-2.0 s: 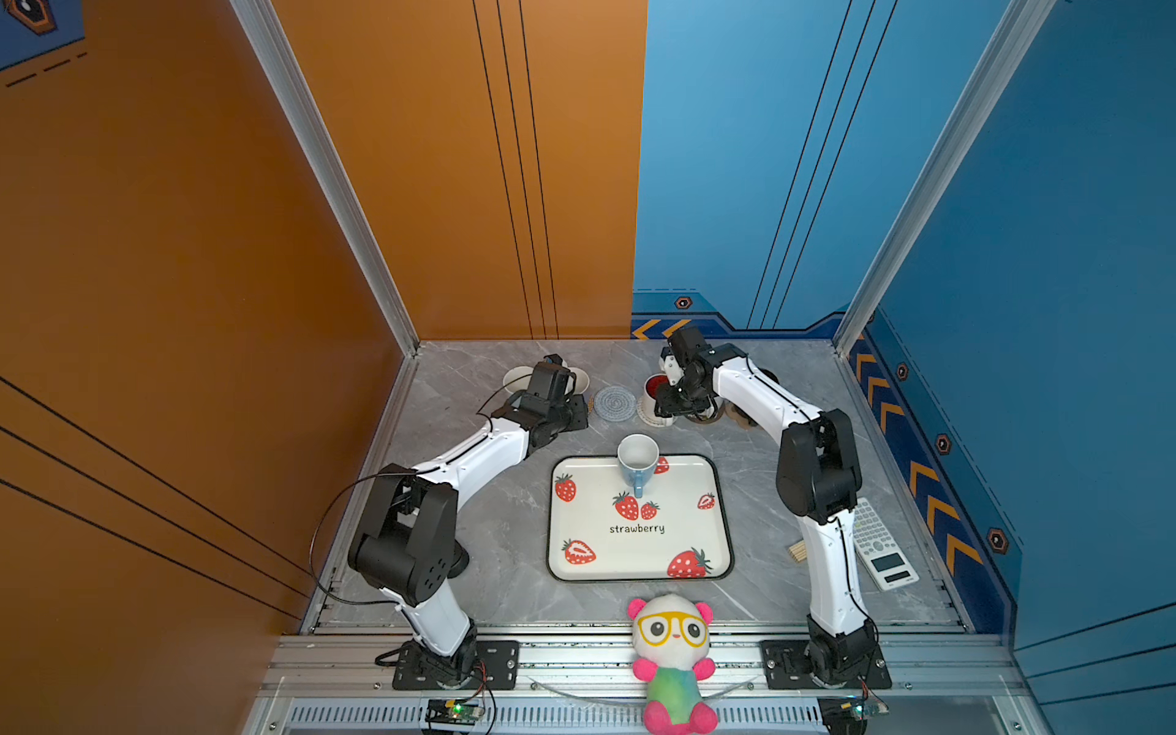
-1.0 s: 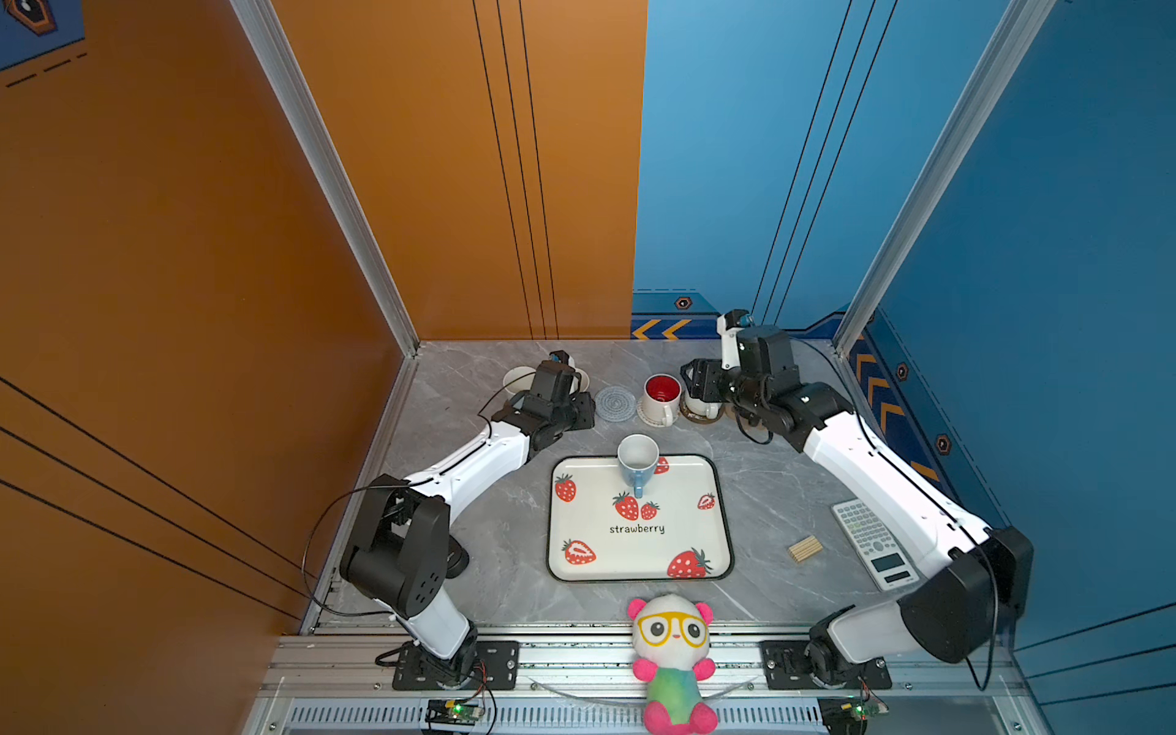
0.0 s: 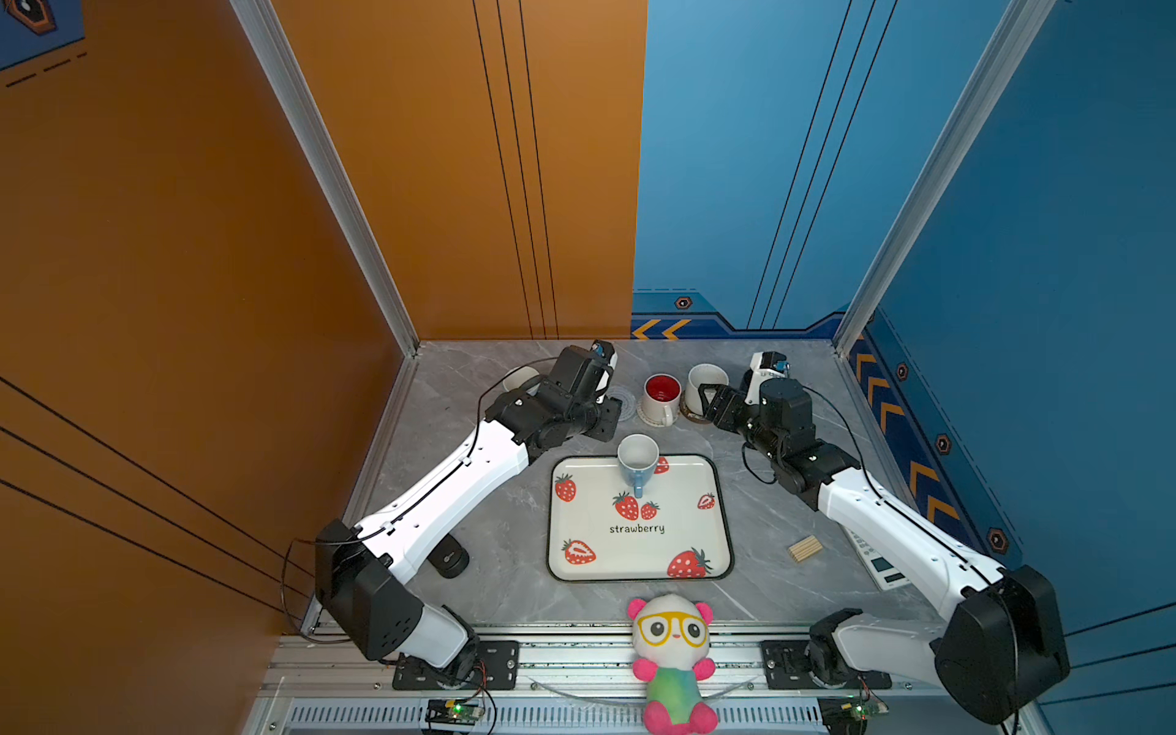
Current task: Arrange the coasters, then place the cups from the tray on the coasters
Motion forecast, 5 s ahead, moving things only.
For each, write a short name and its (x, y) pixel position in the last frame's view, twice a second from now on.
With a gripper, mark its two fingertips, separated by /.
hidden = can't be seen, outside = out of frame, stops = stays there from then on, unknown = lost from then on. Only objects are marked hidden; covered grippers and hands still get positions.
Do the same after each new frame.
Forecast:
robot's left gripper: (596, 406)/(620, 414) (591, 429)/(619, 439) (606, 467)/(636, 475) (609, 487)/(641, 495) (614, 483)/(647, 489) (623, 488)/(647, 492) (623, 485)/(638, 489) (625, 485)/(640, 489) (628, 491)/(635, 493) (625, 490)/(631, 492) (617, 487)/(623, 489)

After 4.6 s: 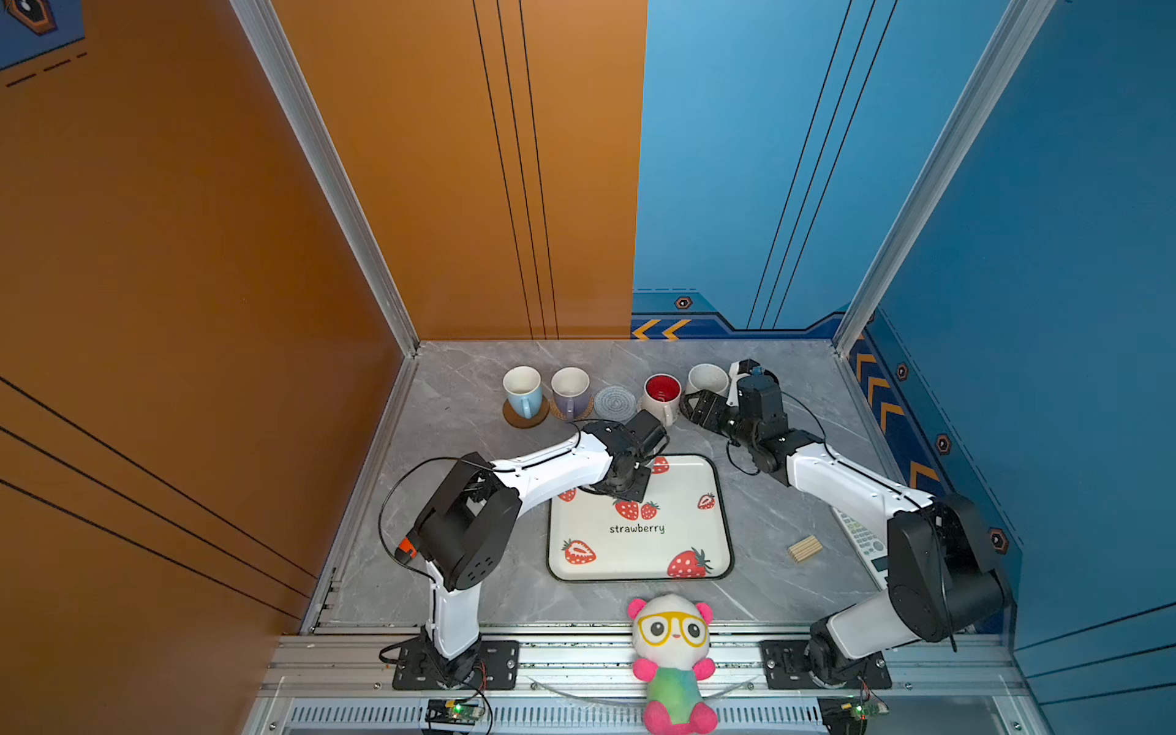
robot's left gripper: (623, 490)/(629, 492) (617, 486)/(623, 488) (609, 466)/(615, 468) (603, 421)/(609, 422) stops

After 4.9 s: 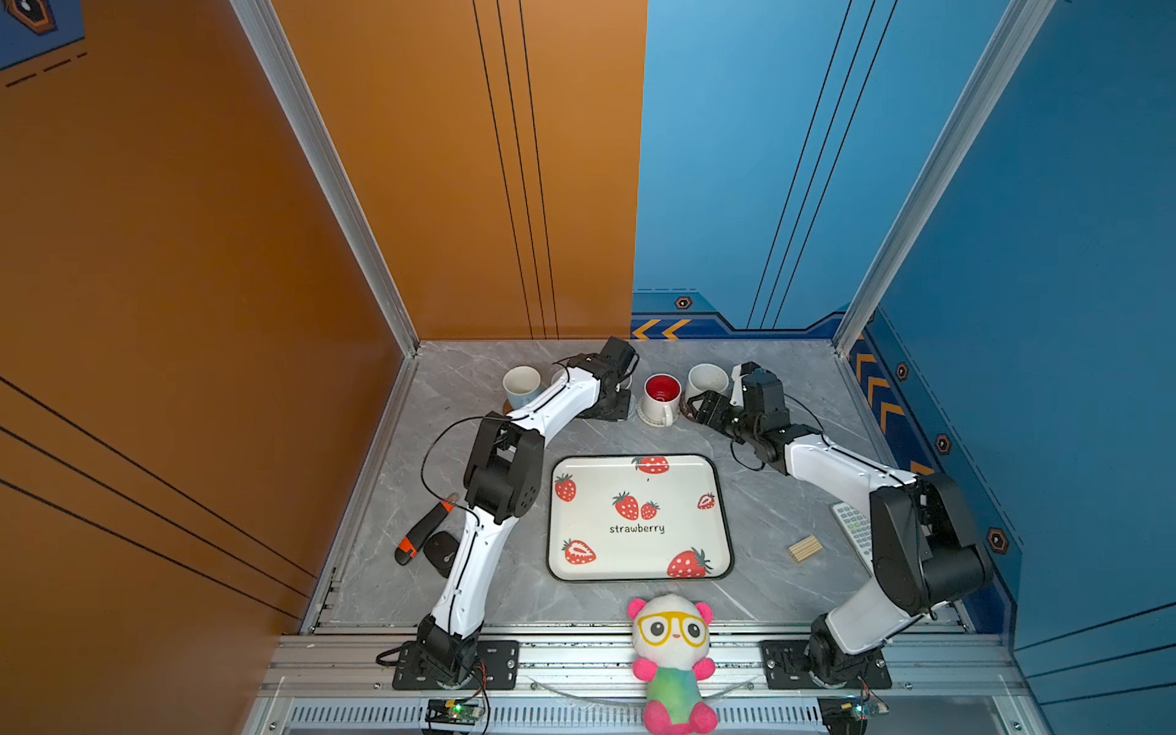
robot's left gripper: (607, 413)/(613, 414) (607, 411)/(615, 412) (605, 409)/(620, 411) (601, 409)/(623, 411) (602, 402)/(634, 407) (593, 400)/(632, 406) (526, 404)/(574, 408) (457, 433)/(509, 429) (452, 456)/(499, 453) (452, 450)/(498, 446) (457, 445)/(501, 442)
robot's right gripper: (691, 402)/(715, 414) (691, 402)/(715, 414) (691, 402)/(715, 414) (691, 402)/(715, 414) (694, 394)/(718, 406) (696, 391)/(723, 403) (706, 386)/(744, 402) (780, 408)/(832, 421) (787, 446)/(837, 456) (771, 441)/(817, 448) (769, 440)/(815, 447)

